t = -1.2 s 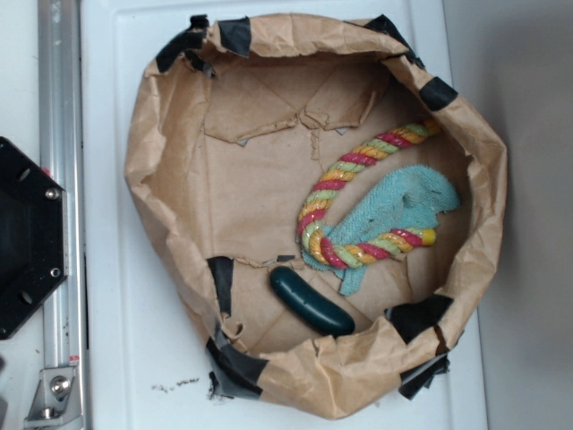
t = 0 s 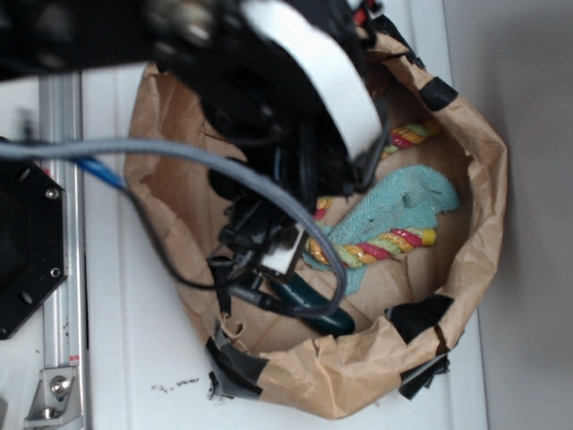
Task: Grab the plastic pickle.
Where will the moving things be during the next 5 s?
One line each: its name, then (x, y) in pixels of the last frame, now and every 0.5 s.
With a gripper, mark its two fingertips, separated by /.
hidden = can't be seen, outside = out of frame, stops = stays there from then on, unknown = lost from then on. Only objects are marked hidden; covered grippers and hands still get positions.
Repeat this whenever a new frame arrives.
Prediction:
dark green plastic pickle: (311, 302) (311, 302) hidden hidden hidden hidden (276, 298) hidden hidden hidden hidden
black robot gripper: (261, 161)/(324, 197) (277, 199)/(336, 233) (270, 287)/(331, 312) (279, 284)/(339, 308) (287, 273)/(347, 295) (296, 243)/(359, 264) (301, 229)/(366, 251) (278, 258)/(344, 279) (282, 256)/(338, 288) (289, 257)/(341, 288) (277, 253)/(336, 277)

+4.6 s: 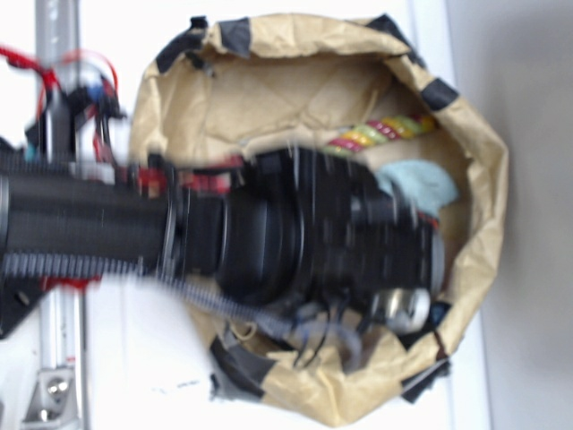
dark green plastic pickle: hidden hidden (283, 296) hidden hidden hidden hidden hidden hidden hidden (283, 220)
black robot gripper: (288, 258)/(340, 288) (274, 251)/(335, 274) (261, 245)/(329, 259) (257, 252)/(326, 268) (260, 269)/(325, 293) (256, 284)/(321, 304) (251, 283)/(318, 296) (244, 279)/(314, 281) (267, 273)/(331, 268) (284, 252)/(330, 250) (287, 224)/(319, 229)

